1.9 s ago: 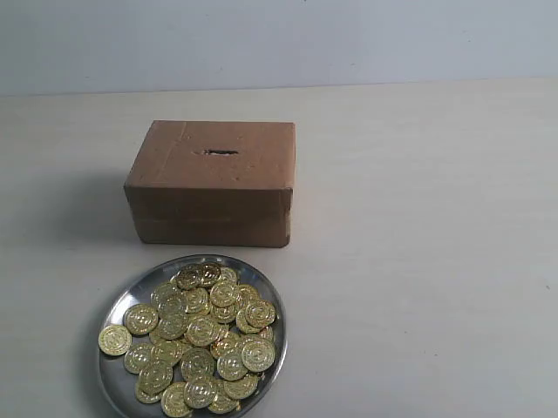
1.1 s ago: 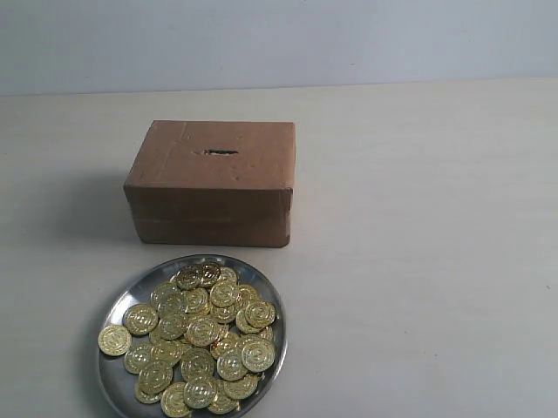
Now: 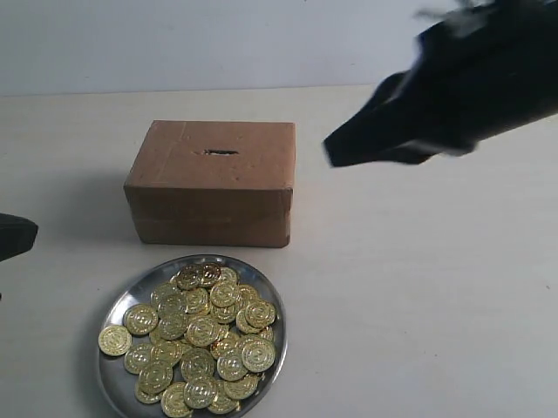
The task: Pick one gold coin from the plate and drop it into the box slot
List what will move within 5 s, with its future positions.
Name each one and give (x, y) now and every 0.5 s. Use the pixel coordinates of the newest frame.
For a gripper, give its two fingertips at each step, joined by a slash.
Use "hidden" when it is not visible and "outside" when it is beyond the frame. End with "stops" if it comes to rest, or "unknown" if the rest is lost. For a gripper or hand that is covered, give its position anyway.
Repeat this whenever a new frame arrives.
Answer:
robot's left gripper: (26, 235)/(26, 236) (24, 248)/(24, 249) (21, 253)/(22, 253) stops
robot's right gripper: (335, 158)/(335, 157) (181, 264)/(181, 264) (176, 328)/(214, 294) (177, 350)/(216, 317) (181, 345)/(215, 317) (183, 347)/(214, 315) (189, 349)/(220, 317) (199, 358)/(232, 321) (201, 358)/(234, 321) (202, 357)/(235, 320) (206, 352)/(235, 318)

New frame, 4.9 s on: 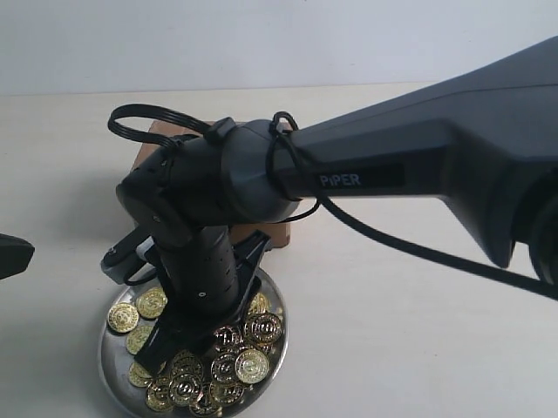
robot's left gripper: (21, 257)/(21, 257) (21, 257)/(21, 257) (21, 257)/(21, 257) (15, 275)/(19, 321) (46, 245)/(45, 291) (83, 325)/(74, 369) (96, 339)/(87, 383) (108, 353)/(101, 398) (113, 380)/(111, 390) (107, 385)/(107, 388) (71, 212)/(71, 215)
robot's right gripper: (205, 354)/(237, 317) (208, 351)/(234, 321) (203, 341)/(230, 311) (186, 324)/(206, 284) (160, 377)/(171, 328) (130, 400)/(139, 348) (95, 404)/(107, 348) (93, 406)/(104, 349) (95, 409)/(105, 352) (147, 364)/(161, 278) (322, 38)/(322, 38)

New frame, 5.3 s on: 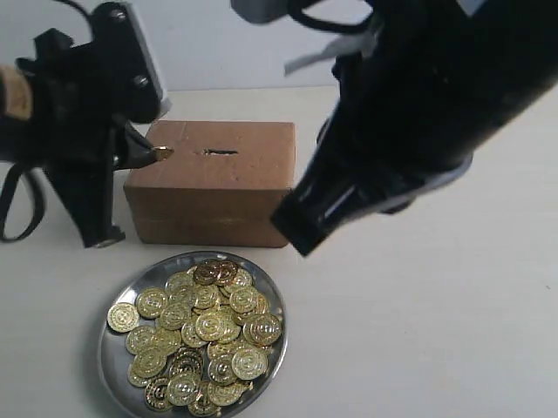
gold coin: (160, 153) (178, 151) (197, 149) (216, 146) (217, 148) (217, 150) (217, 152) hidden hidden hidden hidden
robot's left gripper: (148, 153)/(149, 155) (186, 117)/(186, 119) (200, 140)/(200, 142) (207, 142)/(207, 143) (210, 142)/(209, 143) (211, 143)/(210, 144) (210, 146)/(209, 150) (204, 104)/(205, 109) outside outside outside
robot's right gripper: (321, 205)/(321, 204) (366, 280)/(366, 280) (379, 298)/(379, 298) (372, 289)/(373, 289) (372, 289)/(373, 289) (372, 289)/(373, 289) (372, 289)/(373, 289) (382, 168)/(382, 168) (479, 49)/(480, 49) (503, 162)/(503, 162) (525, 228)/(526, 228)

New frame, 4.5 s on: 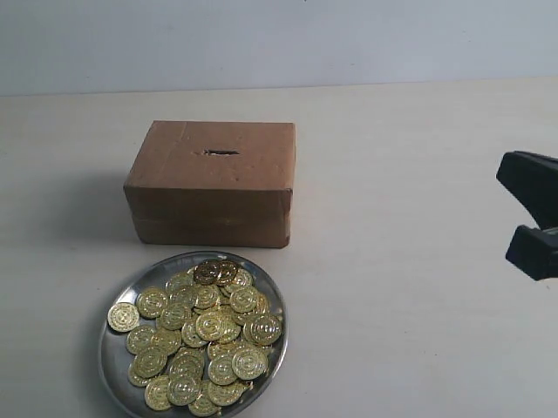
robot's right gripper: (503, 162)/(503, 162) (525, 228)/(526, 228) (518, 233)/(519, 233) outside outside outside outside outside outside stops

